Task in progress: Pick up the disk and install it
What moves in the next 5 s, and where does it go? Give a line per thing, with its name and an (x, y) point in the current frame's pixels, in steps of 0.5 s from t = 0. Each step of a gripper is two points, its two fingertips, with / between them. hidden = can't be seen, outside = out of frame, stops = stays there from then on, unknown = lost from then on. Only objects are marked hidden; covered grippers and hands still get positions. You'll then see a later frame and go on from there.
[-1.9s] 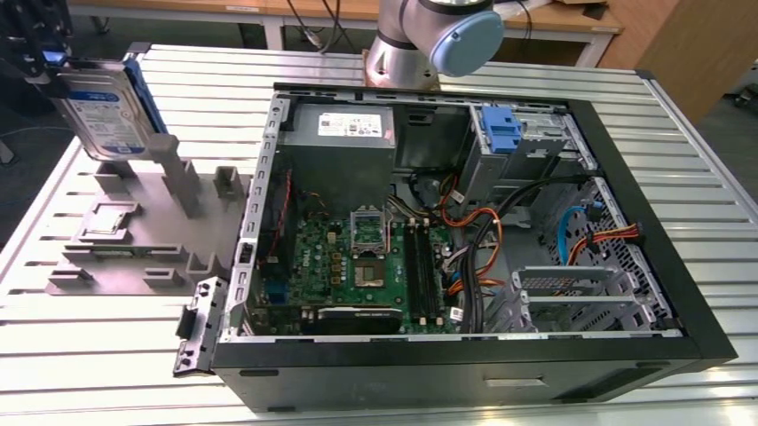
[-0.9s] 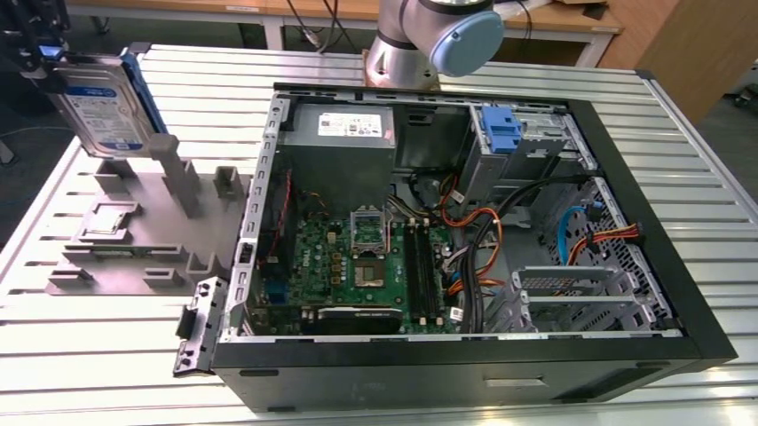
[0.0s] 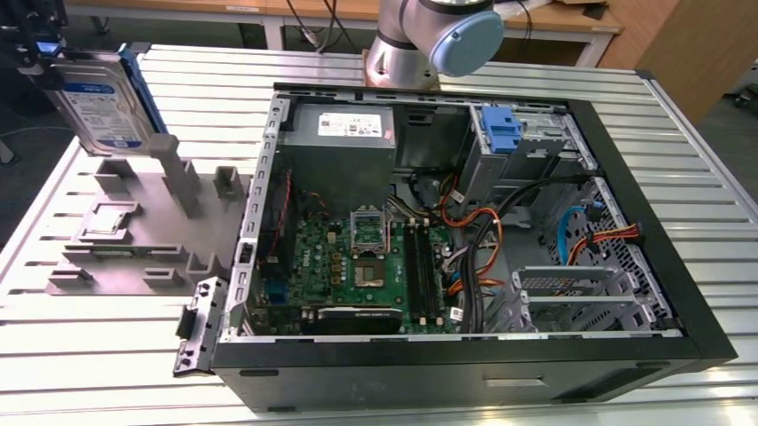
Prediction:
hard disk in blue caddy: (104, 102) (103, 100) (102, 98) (101, 97) (101, 95) (100, 94) (99, 93) stops
black robot gripper: (51, 88)/(56, 73) (49, 85)/(54, 71) (48, 83)/(53, 69) (47, 82)/(52, 68) (47, 80)/(51, 66) (46, 79)/(50, 65) (45, 77)/(49, 63) (43, 76)/(48, 62) stops

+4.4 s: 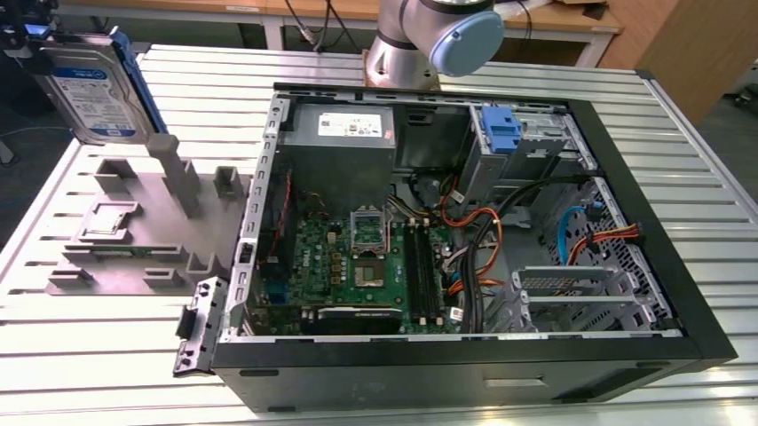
black robot gripper: (41, 73)/(46, 59) (41, 72)/(45, 58) (40, 71)/(45, 56) (39, 69)/(44, 55) (38, 68)/(43, 54) (37, 67)/(42, 52) (36, 65)/(41, 51) (35, 64)/(40, 50) stops

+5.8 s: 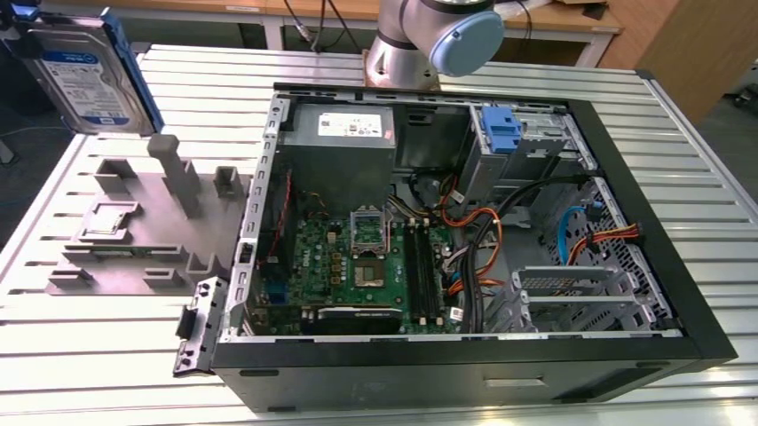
hard disk in blue caddy: (89, 73) (88, 72) (87, 71) (87, 69) (86, 68) (85, 66) (84, 64) (82, 61) (80, 58) stops
black robot gripper: (30, 57)/(34, 43) (29, 55)/(34, 41) (28, 54)/(33, 40) (27, 52)/(31, 38) (26, 50)/(30, 36) (25, 49)/(30, 34) (22, 46)/(27, 31) (19, 42)/(23, 28) (16, 37)/(21, 23) stops

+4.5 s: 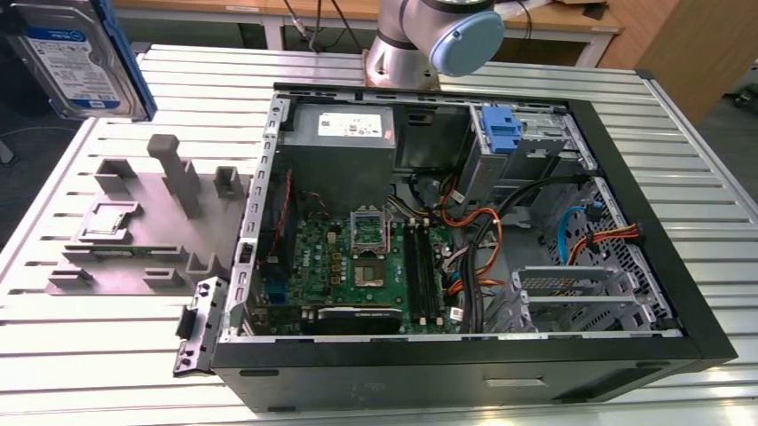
hard disk in blue caddy: (78, 54) (77, 54) (77, 53) (76, 52) (76, 51) (75, 49) (73, 47) (72, 44) (71, 42) (68, 39) (67, 36)
black robot gripper: (14, 34)/(19, 20) (13, 34)/(18, 19) (13, 33)/(17, 19) (12, 32)/(17, 18) (11, 31)/(16, 17) (10, 29)/(14, 15) (8, 26)/(13, 11) (6, 23)/(11, 9) (4, 19)/(9, 5) (2, 17)/(7, 2) outside

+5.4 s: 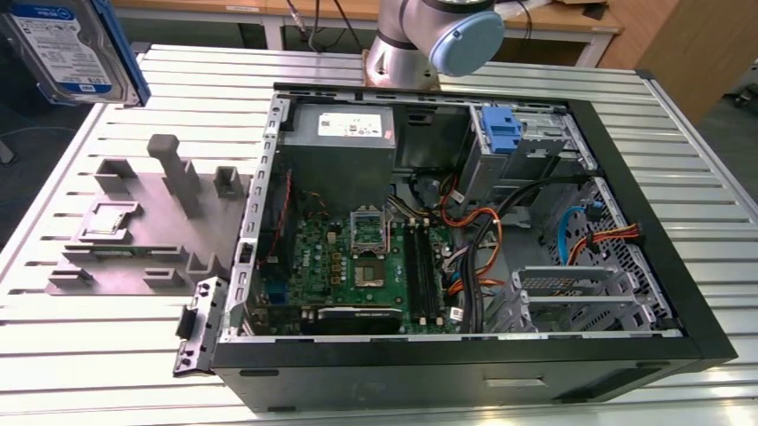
hard disk in blue caddy: (66, 34) (67, 34) (70, 34) (70, 34) (69, 32) (67, 29) (64, 26) (62, 22) (60, 18) (57, 13) (55, 10)

